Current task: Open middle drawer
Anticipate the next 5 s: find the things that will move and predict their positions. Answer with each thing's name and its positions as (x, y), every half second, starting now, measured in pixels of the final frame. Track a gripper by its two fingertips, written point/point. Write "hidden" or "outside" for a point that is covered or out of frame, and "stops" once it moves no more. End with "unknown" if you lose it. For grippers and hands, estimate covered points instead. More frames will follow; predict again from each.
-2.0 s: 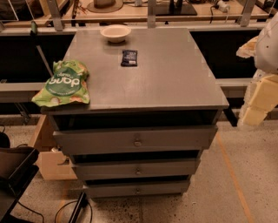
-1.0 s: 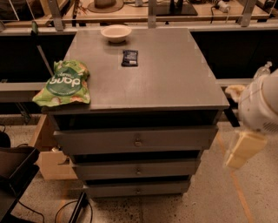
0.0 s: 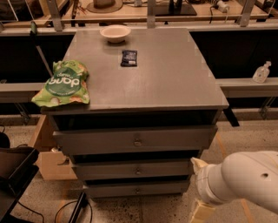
robot gripper: (192, 159)/(191, 221) (180, 159)/(176, 219) (179, 154)/(173, 213) (174, 155)/(169, 210) (170, 159)/(166, 208) (170, 159)/(167, 208) (168, 157)/(166, 206) (161, 154)/(164, 201) (159, 156)/(162, 202) (155, 158)/(158, 199) (152, 158)/(154, 189)

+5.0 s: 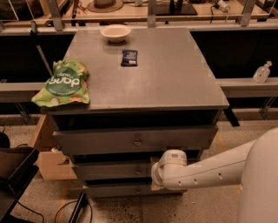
robot gripper: (152, 158)/(154, 189) (152, 157)/(153, 180) (152, 158)/(153, 180) (152, 158)/(153, 181) (152, 159)/(153, 181) (152, 159)/(153, 181) (152, 159)/(153, 181) (152, 159)/(153, 181) (152, 159)/(154, 191) (152, 157)/(156, 201) (152, 156)/(155, 201)

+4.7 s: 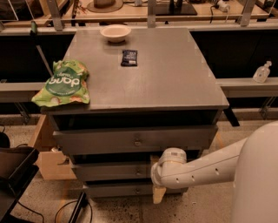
grey drawer with knob: (136, 169) (136, 169) (136, 169) (136, 169) (136, 169) (136, 171) (136, 173) (136, 173) stops
robot gripper: (152, 156)/(156, 203) (151, 157)/(155, 200) (150, 157)/(153, 196) (150, 159)/(152, 185) (150, 160)/(152, 180) (151, 162)/(152, 182) (151, 164)/(153, 184) (151, 165)/(154, 184) (152, 166)/(156, 186) stops

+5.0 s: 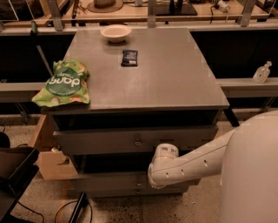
robot gripper: (153, 167)/(156, 186) (153, 161)/(157, 199) (153, 160)/(157, 202) (153, 161)/(156, 200) (155, 165)/(157, 196) (157, 171)/(159, 191) (158, 172)/(160, 189) (158, 172)/(160, 189) (158, 172)/(160, 189) (158, 172)/(160, 189) (158, 169)/(161, 194)

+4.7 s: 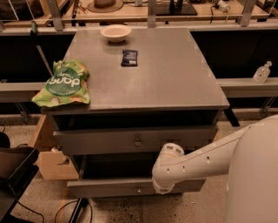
robot gripper: (158, 172)/(160, 189) (158, 168)/(161, 197) (158, 163)/(163, 204) (160, 158)/(165, 211) (167, 160)/(172, 203) (172, 169)/(174, 187) (171, 170)/(172, 179) (167, 167)/(167, 174) (165, 166)/(165, 172) (163, 166)/(163, 171) (159, 166)/(159, 171)

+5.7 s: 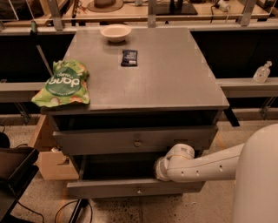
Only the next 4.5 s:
grey drawer with knob: (136, 179) (137, 180) (137, 182) (137, 184) (137, 185) (137, 185) (137, 185) (137, 187) (138, 191) (138, 192)
robot gripper: (155, 169)/(155, 173) (155, 171)/(155, 176) (155, 176)/(155, 181) (154, 183)/(155, 188) (153, 182)/(154, 187) (153, 177)/(154, 182) (152, 172)/(153, 176) (154, 185)/(157, 187) (156, 200)/(162, 201) (156, 204)/(162, 205)

